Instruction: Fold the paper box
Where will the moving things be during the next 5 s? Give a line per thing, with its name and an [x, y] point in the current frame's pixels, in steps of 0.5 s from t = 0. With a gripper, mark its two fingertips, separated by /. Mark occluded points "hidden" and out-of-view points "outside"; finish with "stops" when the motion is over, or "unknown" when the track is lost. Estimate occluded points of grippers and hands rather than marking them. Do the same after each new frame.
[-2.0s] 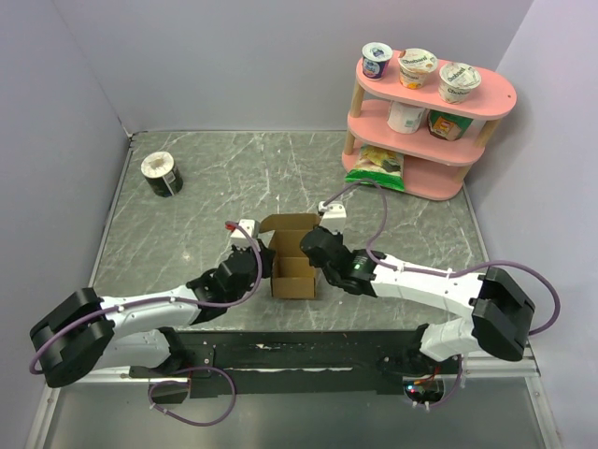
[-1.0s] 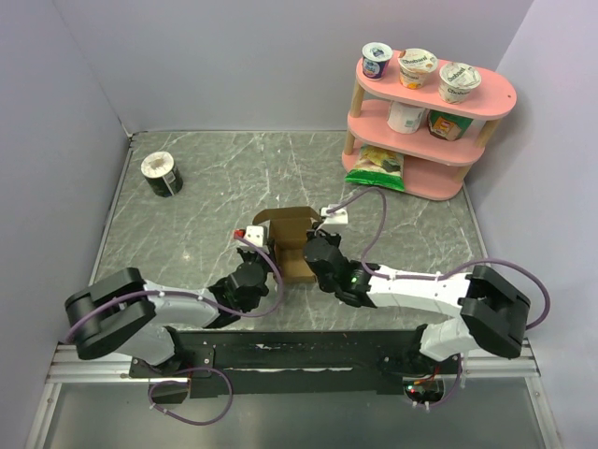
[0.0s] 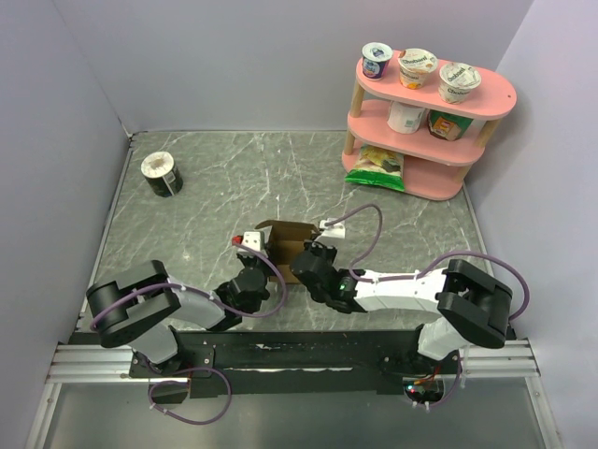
brown cardboard box: [289, 251] [286, 252] [289, 258] [292, 261] [292, 262] [290, 261] [289, 263] [290, 264] [293, 266] stops
robot's left gripper: [272, 242]/[273, 242] [269, 245]/[270, 245] [271, 247]/[271, 247] [273, 250]/[274, 250] [267, 255]/[277, 256] [253, 259]/[284, 264] [257, 273]/[285, 282] [257, 257]/[283, 266] [251, 243]/[275, 243] [260, 254]/[276, 254] [257, 252]/[278, 250]
robot's right gripper: [310, 243]/[310, 243] [301, 258]/[327, 259] [320, 260]/[346, 259] [301, 208]/[322, 206] [281, 236]/[301, 233] [280, 246]/[301, 244] [282, 248]/[303, 247] [286, 249]/[305, 248] [291, 255]/[310, 252] [294, 255]/[321, 248] [302, 240]/[319, 232]

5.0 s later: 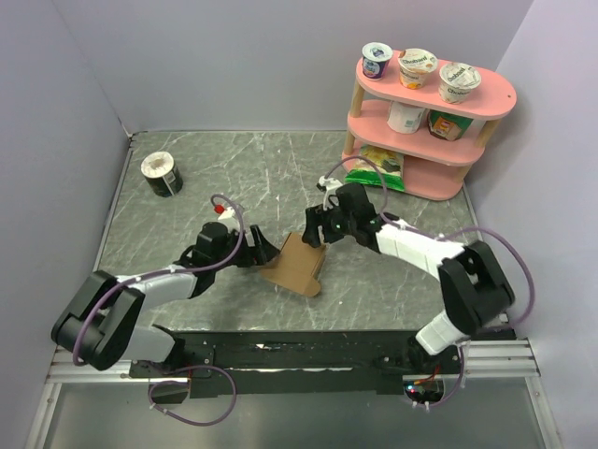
brown cardboard box: [295, 265] [295, 263] [303, 245] [306, 237] [306, 237] [306, 237] [306, 237] [304, 237] [300, 237] stops
robot's left gripper: [257, 252]/[278, 251] [254, 248]/[274, 250] [258, 241]/[275, 248] [263, 238]/[281, 243] [272, 214]/[291, 220] [272, 200]/[291, 208] [268, 205]/[287, 212] [261, 210]/[281, 218] [255, 214]/[276, 222] [260, 210]/[276, 217] [271, 216]/[277, 218]
robot's right gripper: [302, 239]/[321, 231] [304, 240]/[308, 239] [314, 232]/[316, 232] [316, 237]/[324, 238] [341, 228]/[360, 230] [329, 239]/[350, 239] [322, 242]/[336, 241] [326, 239]/[328, 239] [323, 227]/[324, 226] [318, 227]/[319, 226] [322, 225]/[324, 223]

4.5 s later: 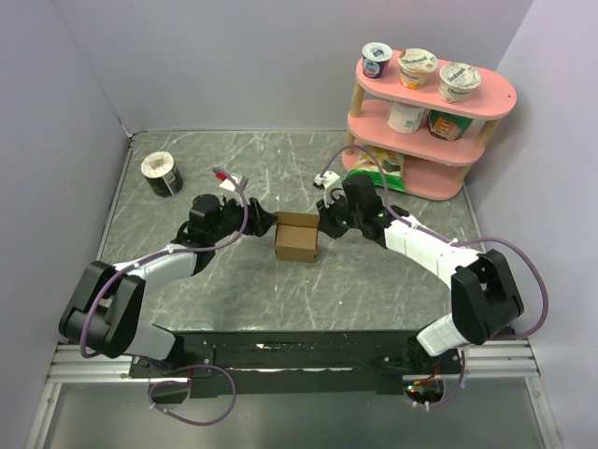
robot's left gripper: [260, 210]/[276, 217] [271, 216]/[277, 218] [271, 220]/[284, 225] [268, 219]/[279, 223] [275, 220]/[279, 222] [279, 219]/[280, 219] [281, 218]/[281, 218] [283, 218]/[283, 218] [282, 220]/[282, 220] stops

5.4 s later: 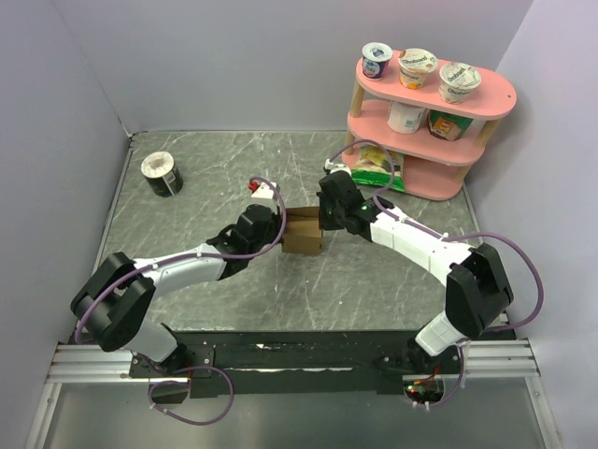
robot's left gripper: [283, 224]/[283, 224] [283, 224]/[283, 224] [283, 224]/[283, 224] [282, 224]/[282, 224] [282, 225]/[282, 225] [282, 225]/[282, 225] [283, 225]/[283, 225] [277, 227]/[288, 229] [265, 245]/[290, 254] [261, 222]/[282, 222] [270, 226]/[287, 224]
robot's right gripper: [322, 222]/[322, 222] [323, 222]/[323, 222] [324, 223]/[324, 223] [322, 227]/[322, 227] [317, 238]/[337, 235] [314, 211]/[341, 209] [304, 207]/[329, 206] [305, 215]/[330, 218] [305, 216]/[331, 219] [307, 219]/[329, 223] [307, 221]/[329, 224]

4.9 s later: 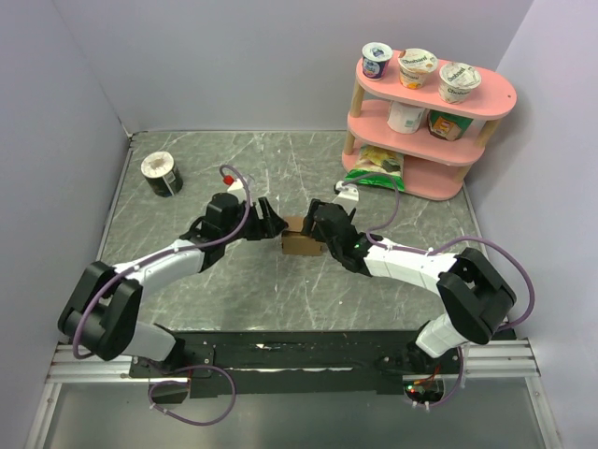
robot's left gripper: [269, 226]/[287, 224] [278, 224]/[286, 223] [282, 222]/[285, 222] [282, 222]/[285, 222] [281, 222]/[283, 222] [281, 222]/[283, 222] [281, 222]/[283, 222] [280, 223]/[282, 223] [278, 227]/[280, 227] [274, 244]/[278, 245] [265, 272]/[275, 272]
robot's right gripper: [307, 220]/[329, 224] [307, 222]/[329, 226] [312, 230]/[337, 232] [318, 239]/[337, 242] [318, 239]/[333, 243] [322, 233]/[335, 238] [318, 236]/[330, 240] [319, 235]/[324, 237] [319, 234]/[322, 234] [320, 244]/[322, 245] [312, 271]/[318, 272]

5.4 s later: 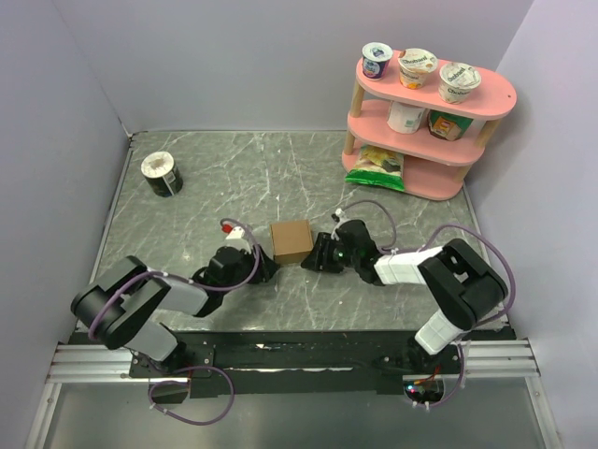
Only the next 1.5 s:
brown cardboard box: [292, 241] [292, 232] [292, 226] [292, 226]
robot's left gripper: [266, 264]/[278, 264] [258, 237]/[272, 237] [210, 224]/[235, 217] [189, 205]/[215, 194]
robot's right gripper: [302, 264]/[312, 265] [296, 245]/[314, 245] [343, 218]/[370, 219] [388, 214]/[419, 218]

